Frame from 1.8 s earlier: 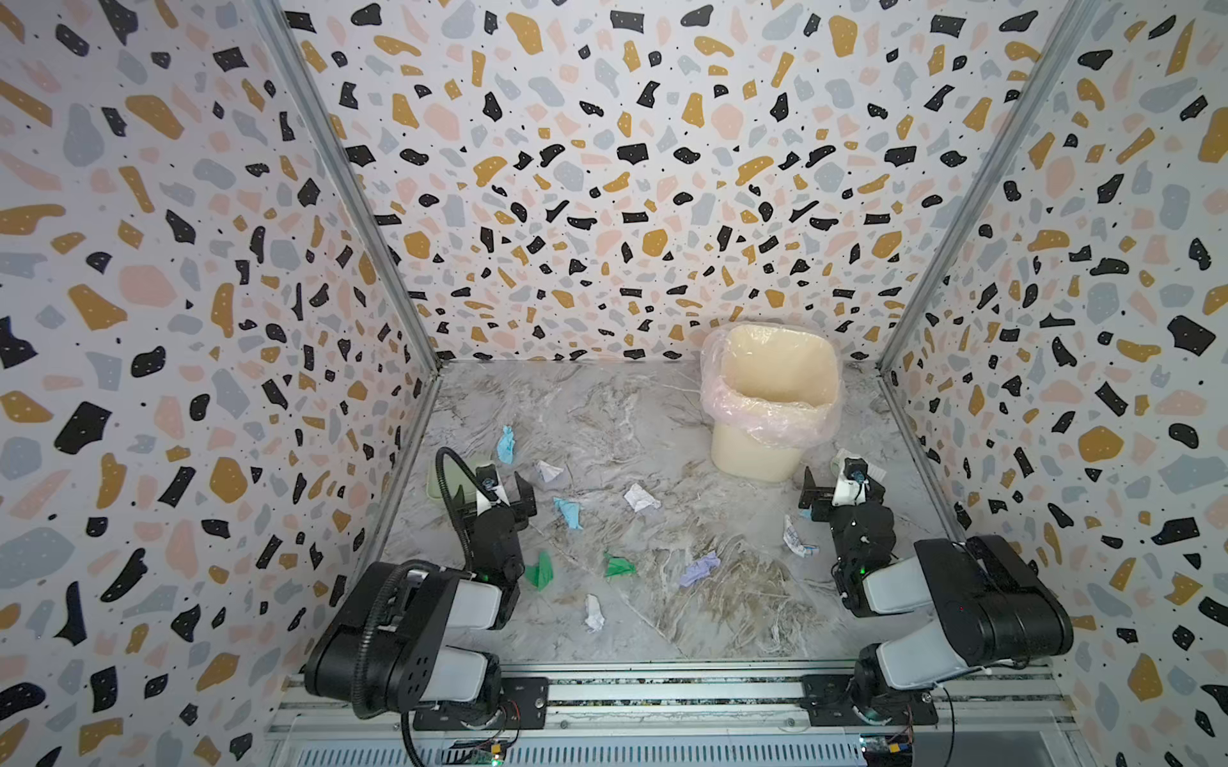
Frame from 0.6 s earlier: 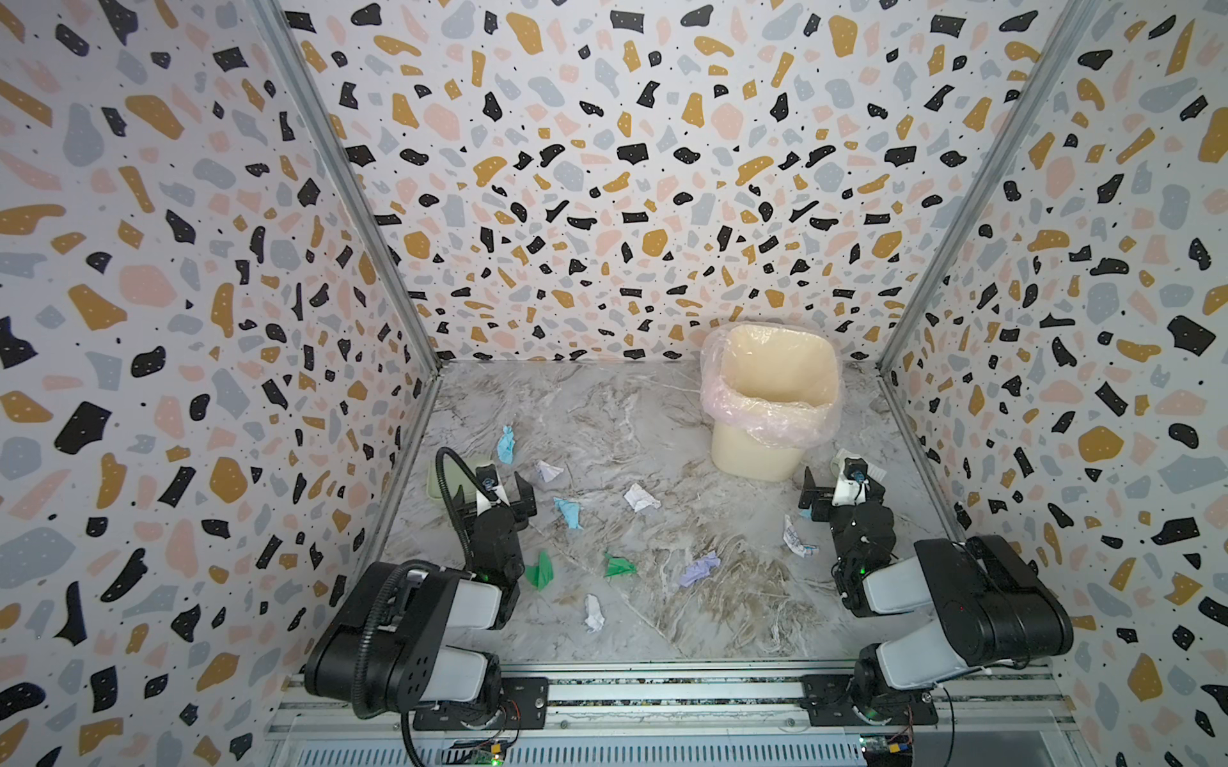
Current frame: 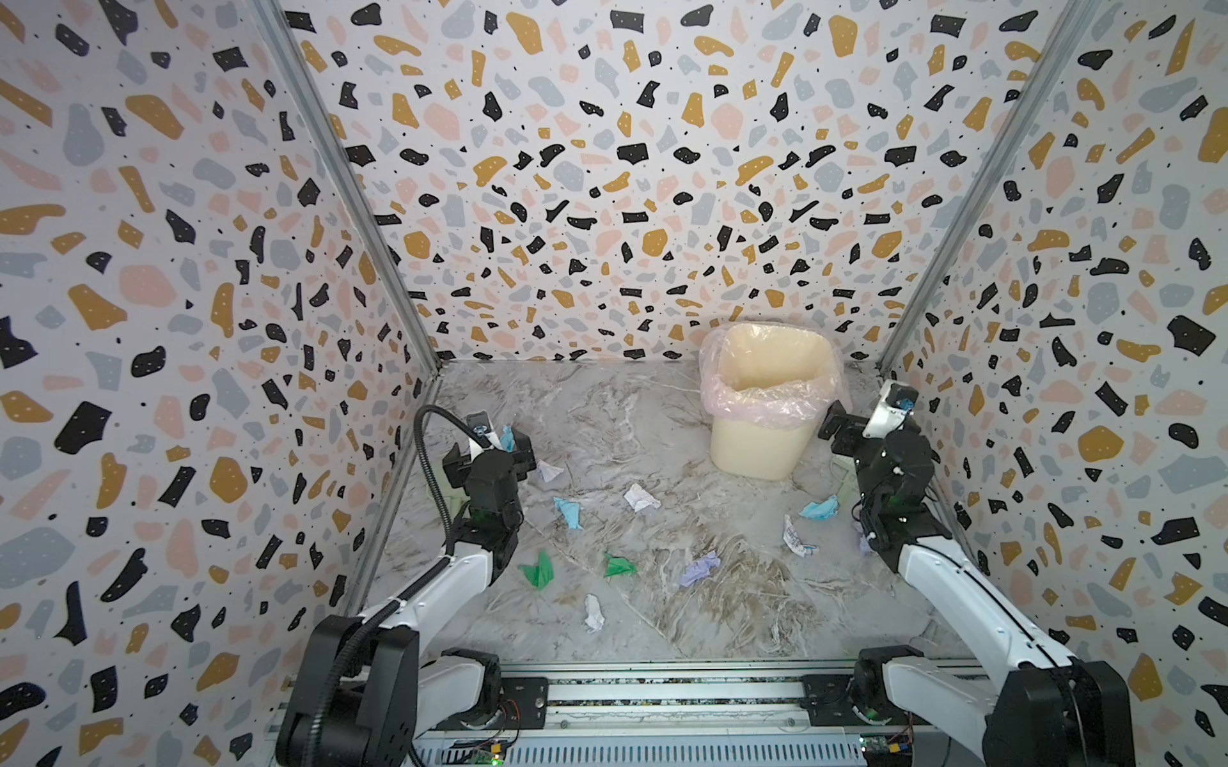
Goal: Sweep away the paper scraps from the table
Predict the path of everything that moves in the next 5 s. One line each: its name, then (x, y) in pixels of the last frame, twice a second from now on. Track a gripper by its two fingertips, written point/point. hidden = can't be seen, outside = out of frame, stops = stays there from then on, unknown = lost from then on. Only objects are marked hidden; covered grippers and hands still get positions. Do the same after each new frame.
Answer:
cream bin with plastic liner: (771, 397) (771, 397) (771, 397) (771, 397) (771, 397) (771, 397) (771, 397) (771, 397) (767, 397) (748, 395) (697, 396)
robot's left gripper: (459, 446)/(512, 432) (472, 447)/(525, 439) (482, 447)/(535, 441) (490, 448)/(542, 443) stops
robot's right gripper: (839, 396)/(891, 409) (817, 399)/(863, 416) (841, 414)/(886, 435) (845, 390)/(883, 412) (855, 409)/(888, 428) (837, 396)/(864, 410) (830, 429)/(856, 447) (855, 372)/(880, 385) (816, 371)/(838, 383) (786, 377)/(804, 386) (735, 374)/(751, 379)

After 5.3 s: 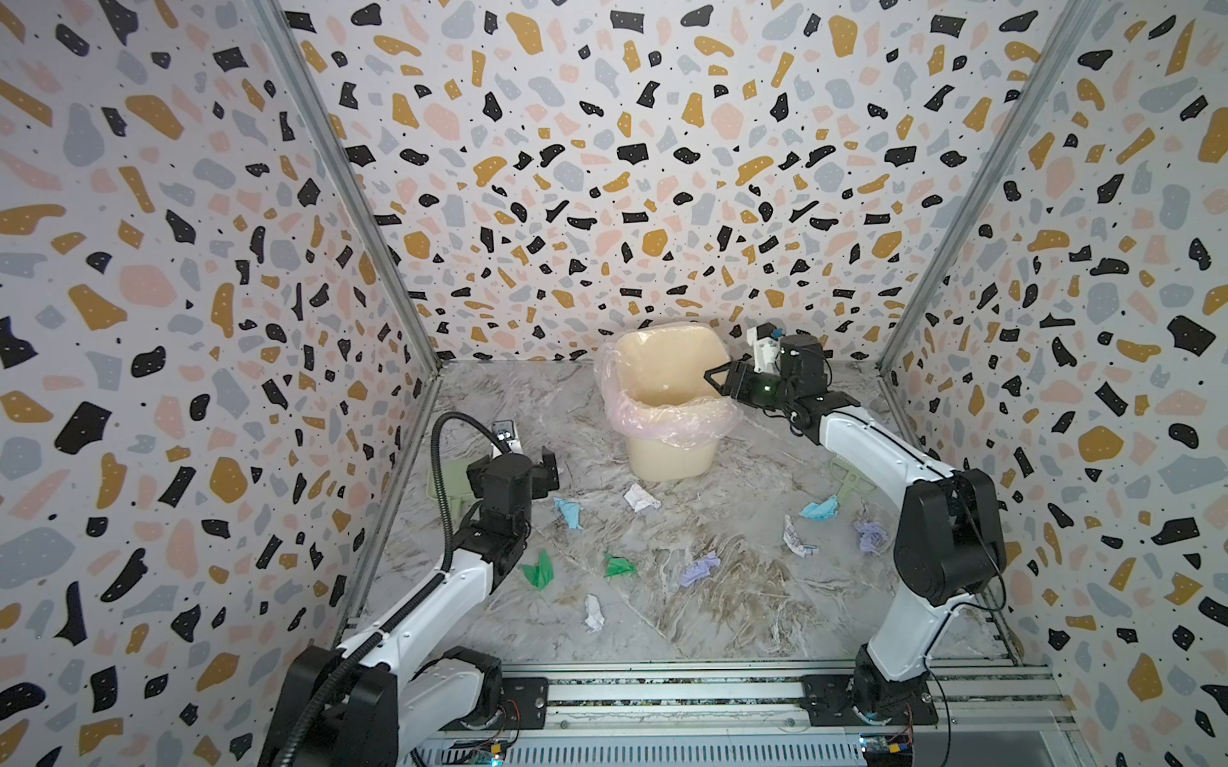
robot's left gripper: (491, 458)/(543, 451) (490, 459)/(542, 452) (498, 463)/(551, 455) (510, 465)/(562, 460) (514, 467)/(565, 463) (515, 469)/(566, 465) (515, 469)/(566, 465) (515, 469)/(566, 465) (515, 470)/(566, 467) (516, 471)/(567, 467) (527, 471)/(577, 470)
robot's right gripper: (708, 371)/(724, 377) (698, 355)/(720, 364) (790, 367)/(826, 382) (826, 459)/(864, 478) (835, 484)/(860, 499) (837, 487)/(858, 500) (844, 486)/(864, 499) (846, 486)/(861, 495) (853, 490)/(861, 494) stops

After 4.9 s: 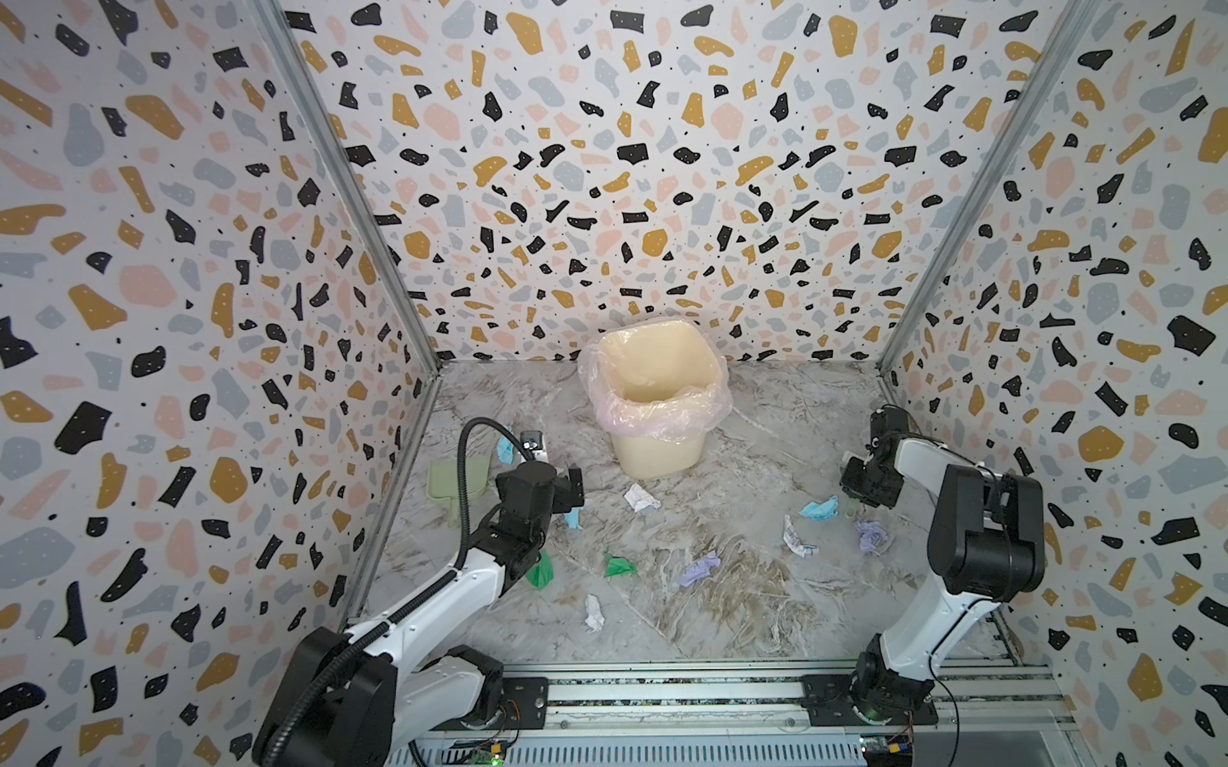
pale green hand brush: (856, 476) (856, 454) (812, 439) (754, 467) (725, 481) (719, 483) (687, 453) (670, 424) stops
robot's left gripper: (524, 471)/(574, 469) (546, 479)/(595, 481) (585, 486)/(632, 492) (639, 479)/(679, 488) (683, 481)/(713, 489) (713, 480)/(714, 480) (679, 448)/(681, 448) (658, 423)/(659, 423) stops
robot's right gripper: (855, 489)/(862, 493) (856, 474)/(863, 477) (815, 460)/(823, 462) (756, 499)/(764, 498) (730, 517)/(738, 515) (722, 520)/(729, 517) (722, 490)/(752, 481) (724, 481)/(726, 475) (726, 470)/(723, 465) stops

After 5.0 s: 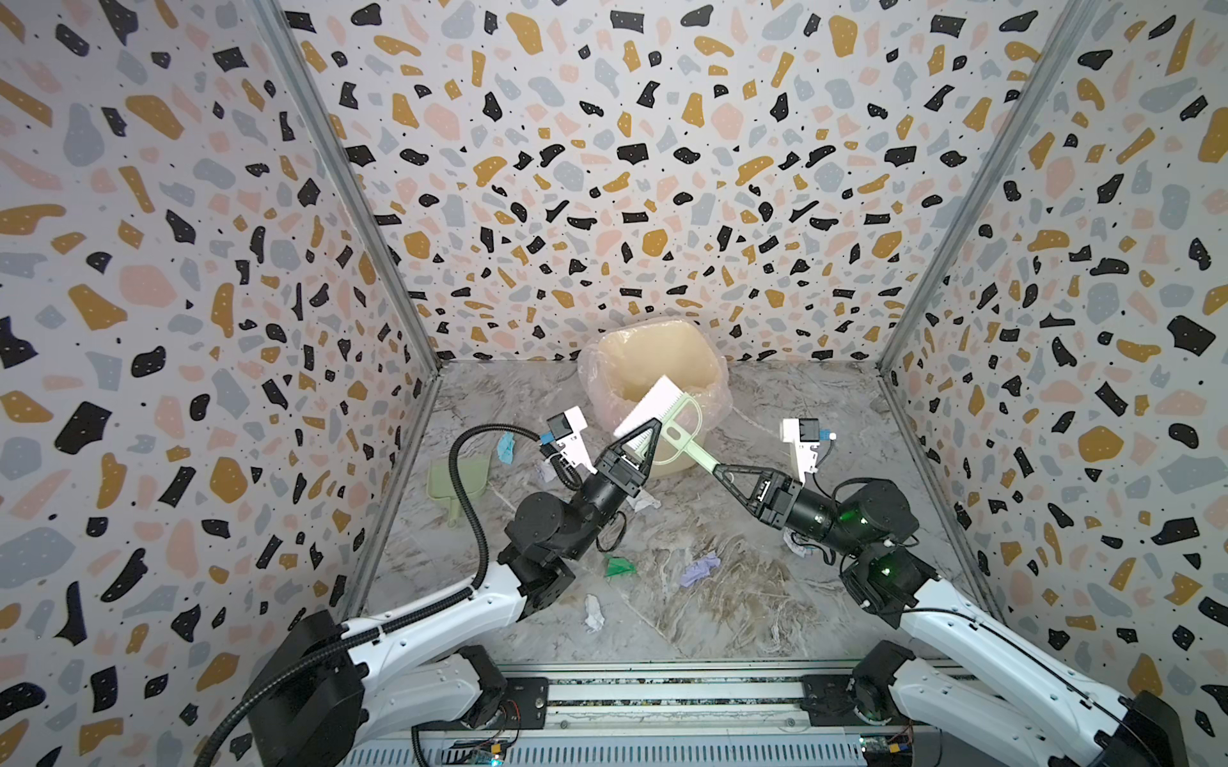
pale green hand brush: (670, 424) (679, 424) (719, 419) (771, 426) (802, 433) stops
robot's left gripper: (658, 424)/(659, 423) (652, 430)/(662, 425) (561, 442)/(595, 419) (442, 493)/(492, 460) (418, 532)/(466, 503) (435, 540)/(479, 518) (451, 528)/(489, 507) (474, 518)/(508, 501) (459, 513)/(487, 499) (472, 515)/(495, 501) (474, 510)/(492, 499)
robot's right gripper: (722, 471)/(721, 471) (728, 471)/(728, 471) (764, 462)/(765, 462) (811, 467)/(813, 467) (837, 463)/(839, 464) stops

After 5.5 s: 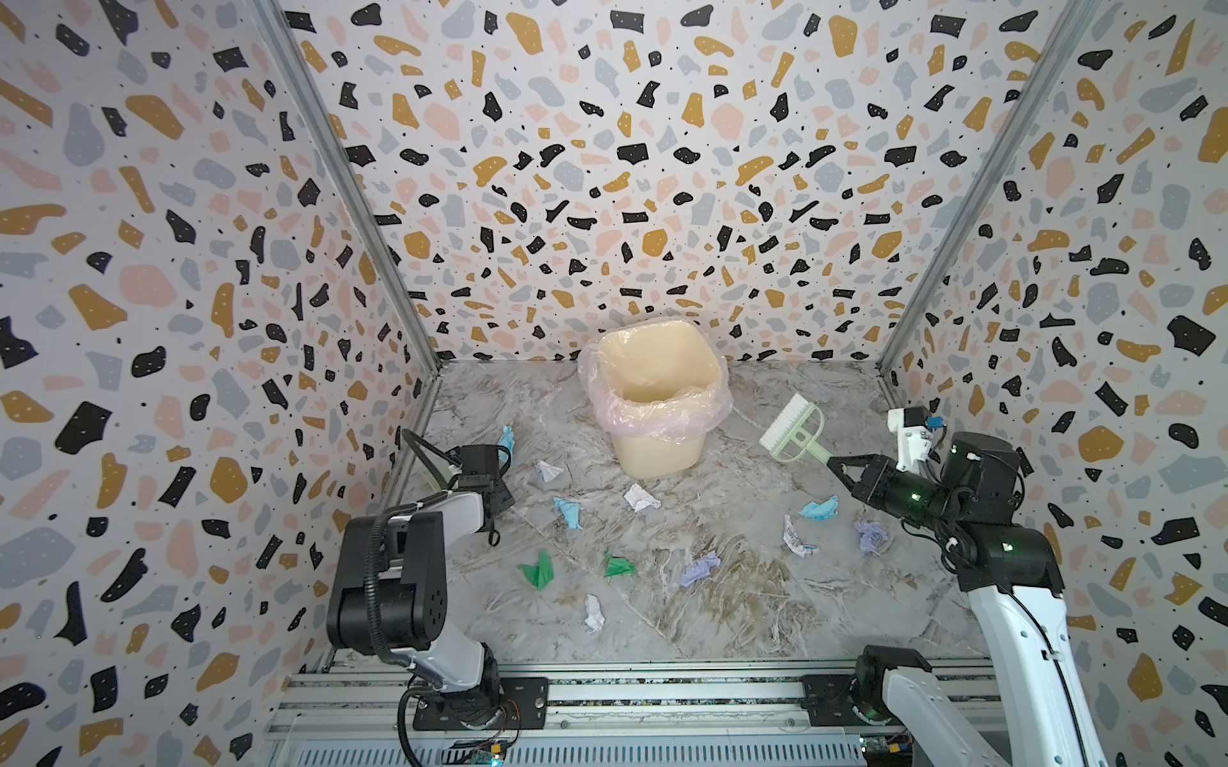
pale green hand brush: (800, 433) (800, 433) (800, 434) (806, 443) (836, 472) (866, 500) (898, 526) (927, 538) (922, 531) (893, 526) (869, 528)
green dustpan: (457, 485) (457, 485) (456, 484) (450, 471) (516, 489) (586, 512) (658, 544) (692, 556) (719, 564) stops
crumpled purple paper scrap: (871, 537) (871, 537) (871, 537) (871, 537) (871, 537) (871, 537) (871, 537) (871, 537) (871, 537) (861, 535) (843, 533)
robot's left gripper: (476, 508)/(492, 499) (477, 507)/(488, 501) (478, 504)/(486, 499) (473, 494)/(481, 489) (513, 512)/(522, 509) (566, 556)/(575, 556) (623, 571)/(632, 576) (654, 581)/(662, 587) (689, 578)/(696, 585) stops
robot's right gripper: (831, 462)/(833, 463) (831, 462)/(833, 463) (831, 462)/(833, 463) (833, 469)/(835, 470) (854, 484)/(857, 485) (882, 511)/(885, 512) (906, 526)/(910, 527) (925, 532)/(928, 534) (932, 522)/(935, 524) (893, 513)/(897, 514) (868, 519)/(872, 520)

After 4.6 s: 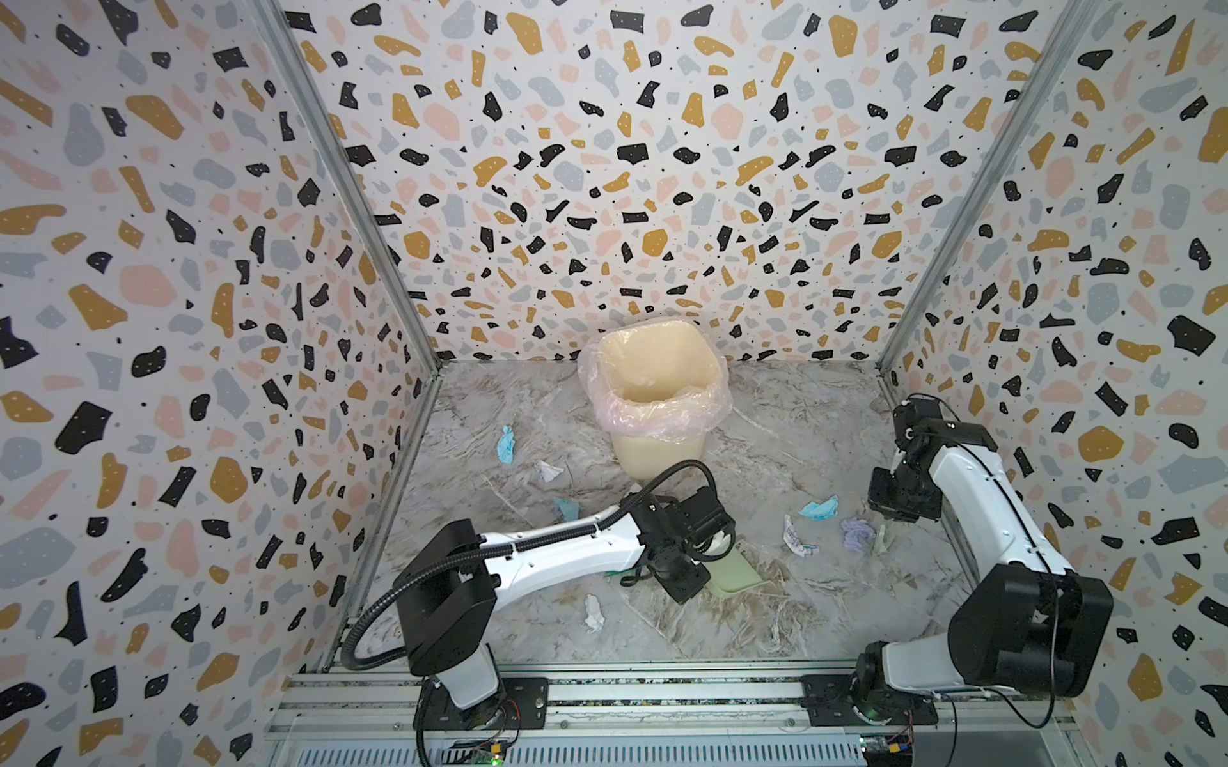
pale green hand brush: (885, 525) (863, 530) (840, 537) (836, 537) (824, 537) (824, 532) (810, 530) (799, 525) (781, 522) (772, 518) (773, 514)
green dustpan: (723, 568) (729, 565) (739, 560) (741, 560) (742, 557) (742, 549) stops
crumpled purple paper scrap: (858, 535) (836, 532) (811, 531) (807, 531) (796, 527) (794, 525) (783, 525) (774, 524) hidden hidden hidden
white paper scrap: (796, 539) (796, 539) (794, 539) (792, 539) (785, 537) (784, 538) (778, 540) (769, 538) (752, 542) (742, 546) (741, 546)
robot's left gripper: (685, 582)/(691, 589) (685, 585)/(691, 593) (700, 569)/(706, 578) (702, 566)/(707, 575) (706, 561)/(711, 570) stops
robot's right gripper: (888, 513)/(891, 514) (862, 522)/(865, 523) (845, 527)/(848, 528) (842, 529)/(845, 530) (830, 527)/(833, 527) (832, 523)/(835, 524) (814, 523)/(817, 523) (809, 518)/(812, 517) (780, 520)/(783, 519) (791, 513)/(794, 513) (765, 505)/(768, 504)

